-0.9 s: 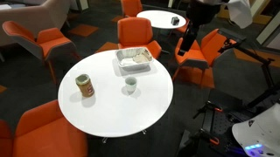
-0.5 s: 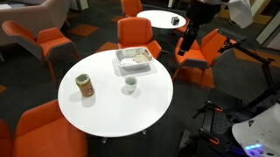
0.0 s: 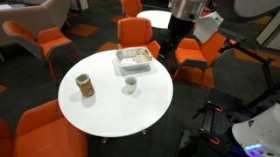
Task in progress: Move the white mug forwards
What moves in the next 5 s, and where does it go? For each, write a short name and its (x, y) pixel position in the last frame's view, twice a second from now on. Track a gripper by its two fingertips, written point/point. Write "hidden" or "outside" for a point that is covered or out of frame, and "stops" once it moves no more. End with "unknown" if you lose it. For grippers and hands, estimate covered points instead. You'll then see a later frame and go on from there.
white mug: (131, 84) (131, 84) (131, 84) (131, 84) (131, 84) (131, 84) (130, 83) (127, 89) (129, 102) (133, 110) (135, 112)
gripper: (173, 49)/(163, 59) (157, 59)/(145, 62) (150, 68)/(137, 68) (149, 77)/(137, 78) (146, 79)/(135, 80) (142, 81)/(135, 82) (137, 80)/(136, 80) (133, 83)/(132, 84) (133, 98)/(132, 98) (141, 104)/(140, 105) (142, 108)/(141, 108)

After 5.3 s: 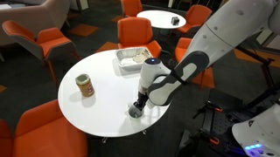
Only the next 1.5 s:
gripper: (142, 109)/(140, 109) (144, 105)/(137, 109) (142, 99)/(132, 105) (142, 92)/(131, 97)

